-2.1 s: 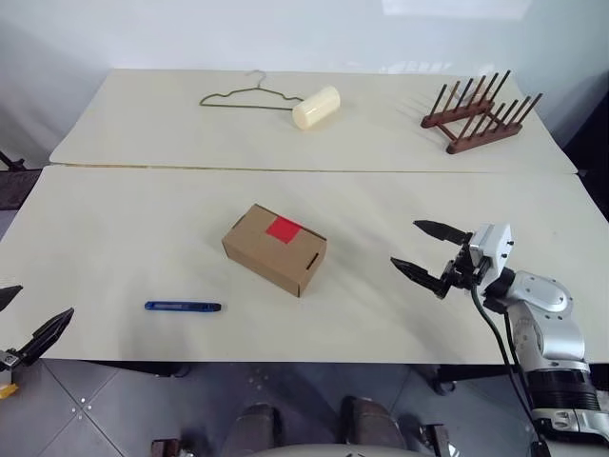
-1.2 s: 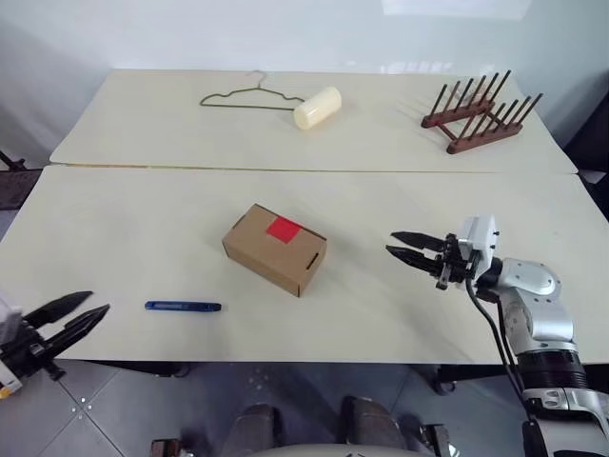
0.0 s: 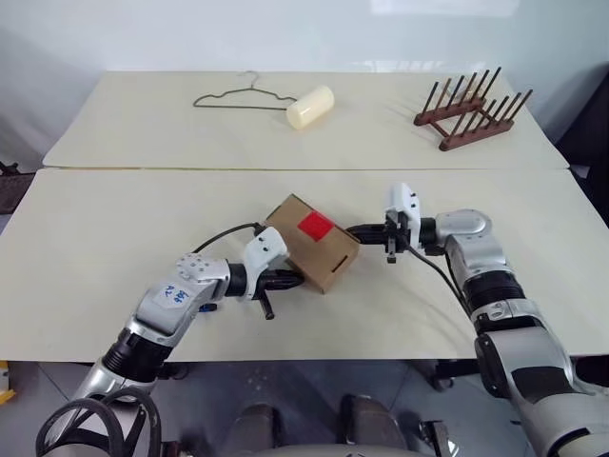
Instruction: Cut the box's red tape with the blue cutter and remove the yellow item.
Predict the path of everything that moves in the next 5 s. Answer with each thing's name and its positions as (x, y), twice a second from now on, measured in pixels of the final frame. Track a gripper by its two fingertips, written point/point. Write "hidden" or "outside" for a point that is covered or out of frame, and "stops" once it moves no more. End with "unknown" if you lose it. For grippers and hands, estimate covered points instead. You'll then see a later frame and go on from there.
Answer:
cardboard box with red tape: (310, 244) (367, 251) (368, 253) (363, 251) (370, 252) (363, 251) (368, 252) (374, 253) stops
blue cutter: (179, 308) (183, 304) (180, 307) (173, 311) (182, 305) (173, 311) (218, 315) (273, 320) (327, 323) (356, 322) (355, 319)
left gripper: (304, 276)/(304, 280) (359, 285)/(358, 288) (266, 271)/(271, 286) (151, 254)/(164, 284) outside (124, 289)/(123, 339) (191, 300)/(189, 335) (252, 308)/(250, 328) (310, 315)/(307, 323) (340, 316)/(337, 324) (339, 315)/(337, 323)
right gripper: (344, 229)/(344, 233) (401, 236)/(401, 241) (403, 215)/(403, 234) (400, 174)/(398, 211) (358, 242)/(374, 308) (391, 273)/(404, 340) (413, 276)/(424, 343) (438, 278)/(445, 343) (446, 291)/(448, 348) (399, 325)/(399, 349) (385, 321)/(385, 325)

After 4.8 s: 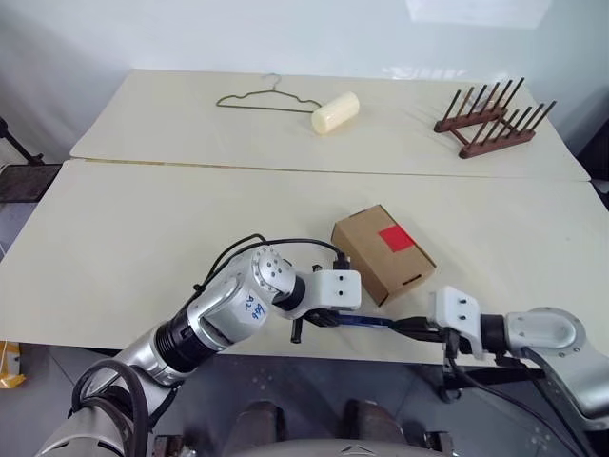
blue cutter: (358, 320) (350, 317) (350, 318) (350, 318) (350, 319) (349, 321) (350, 295) (359, 292) stops
left gripper: (341, 316)/(339, 324) (336, 314)/(334, 322) (337, 315)/(335, 322) (338, 316)/(336, 323) (339, 316)/(337, 324) (336, 318)/(334, 325) (332, 289)/(330, 298) (341, 284)/(339, 293) (347, 285)/(344, 295) (346, 283)/(344, 295) (340, 271)/(340, 291)
right gripper: (388, 324)/(388, 328) (381, 318)/(381, 322) (375, 317)/(375, 321) (368, 317)/(369, 321) (360, 316)/(361, 321) (374, 307)/(374, 312) (411, 283)/(406, 291) (391, 283)/(390, 289) (372, 292)/(373, 296) (367, 291)/(368, 295) (373, 292)/(373, 297)

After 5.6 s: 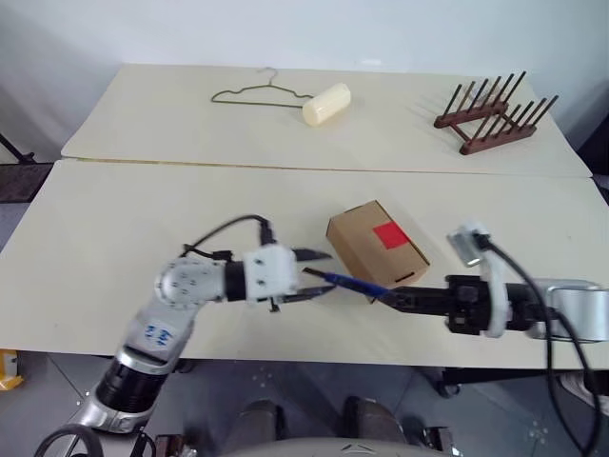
blue cutter: (357, 285) (472, 260) (513, 223) (460, 202) (438, 212) (430, 212) (429, 211) (430, 214) (433, 218) (435, 228) (436, 235)
left gripper: (333, 256)/(336, 287) (281, 221)/(291, 248) (343, 219)/(345, 229) (377, 220)/(377, 224) (381, 225)/(381, 229) (383, 228)/(383, 232) (381, 229)/(381, 233) (378, 230)/(378, 234) (377, 231)/(377, 235) (377, 233)/(377, 237) (378, 236)/(378, 239)
right gripper: (380, 294)/(378, 298) (502, 274)/(500, 278) (538, 235)/(535, 240) (487, 208)/(482, 214) (459, 216)/(456, 220) (448, 217)/(446, 221) (445, 216)/(443, 220) (446, 221)/(444, 224) (450, 224)/(448, 228) (453, 235)/(451, 239) (453, 243)/(452, 247)

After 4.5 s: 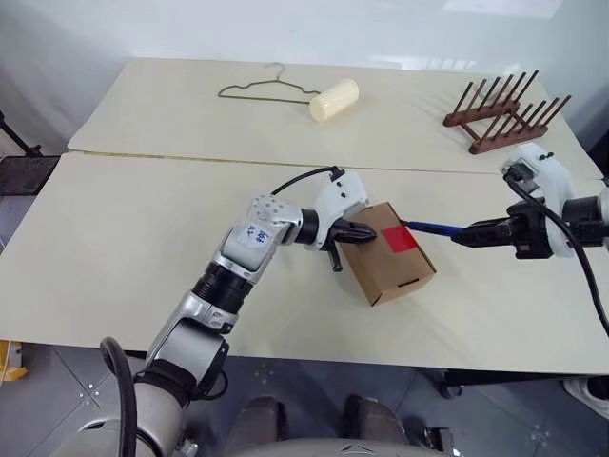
cardboard box with red tape: (384, 253) (385, 256) (388, 258) (393, 264) (393, 264) (386, 262) (381, 261) (370, 267) (360, 273) (345, 280) (342, 281)
blue cutter: (435, 228) (436, 235) (443, 247) (459, 270) (478, 298) (479, 263) (477, 239) stops
left gripper: (377, 233)/(377, 237) (378, 236)/(378, 239) (382, 238)/(382, 242) (388, 244)/(388, 248) (388, 245)/(387, 248) (341, 244)/(341, 247) (304, 247)/(304, 250) (309, 256)/(308, 259) (313, 265)/(312, 268) (311, 273)/(310, 276) (324, 263)/(323, 266)
right gripper: (453, 235)/(451, 239) (453, 243)/(452, 247) (461, 258)/(459, 262) (477, 285)/(474, 289) (500, 311)/(496, 317) (497, 277)/(492, 283) (498, 249)/(481, 260) (455, 257)/(444, 265) (411, 264)/(406, 269) (371, 271)/(370, 275) (371, 269)/(369, 273)

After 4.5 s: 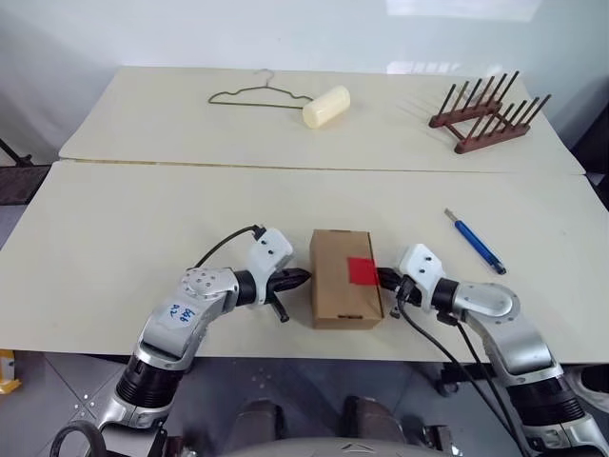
blue cutter: (477, 243) (477, 243) (477, 243) (476, 243) (475, 245) (470, 246) (465, 246) (462, 245) (460, 245) hidden hidden
left gripper: (311, 273)/(310, 276) (324, 263)/(323, 266) (336, 252)/(336, 256) (346, 253)/(346, 256) (341, 259)/(341, 263) (338, 262)/(338, 266) (335, 263)/(335, 267) stops
right gripper: (371, 271)/(370, 275) (371, 269)/(369, 273) (370, 267)/(368, 270) (368, 277)/(364, 281) (392, 275)/(371, 286) (411, 282)/(383, 296) (410, 280)/(382, 296) (421, 263)/(393, 278) (409, 260)/(382, 275) (409, 256)/(384, 272) (410, 253)/(386, 269)

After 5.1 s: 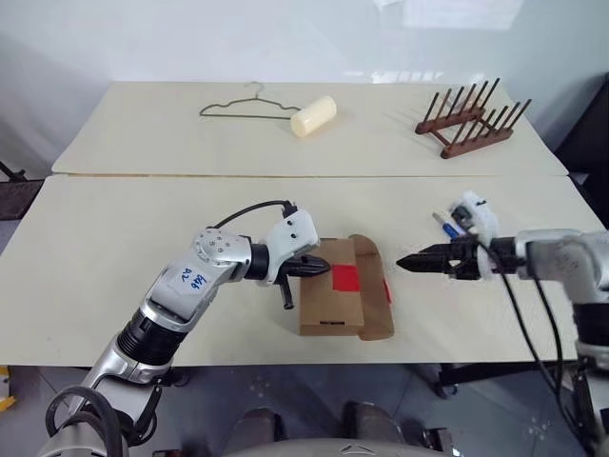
cardboard box with red tape: (342, 288) (341, 288) (340, 288) (339, 289) (348, 288) (402, 274) (397, 272) (387, 271) (378, 271) (384, 268) (403, 264)
blue cutter: (463, 245) (462, 244) (460, 243) (459, 247) (463, 250) (491, 251) (480, 246) hidden hidden hidden (476, 245)
left gripper: (330, 265)/(330, 268) (329, 265)/(329, 268) (328, 266)/(328, 269) (327, 268)/(327, 271) (340, 266)/(340, 269) (409, 247)/(409, 250) (387, 255)/(387, 259) (376, 258)/(376, 262) (364, 261)/(364, 265) (368, 262)/(368, 265) (392, 252)/(392, 255)
right gripper: (397, 261)/(396, 264) (379, 278)/(378, 281) (364, 293)/(364, 296) (362, 295)/(362, 297) (376, 284)/(376, 287) (460, 225)/(459, 228) (436, 268)/(435, 271) (411, 267)/(410, 270) (395, 266)/(394, 270) (399, 263)/(399, 267) (435, 244)/(435, 248)

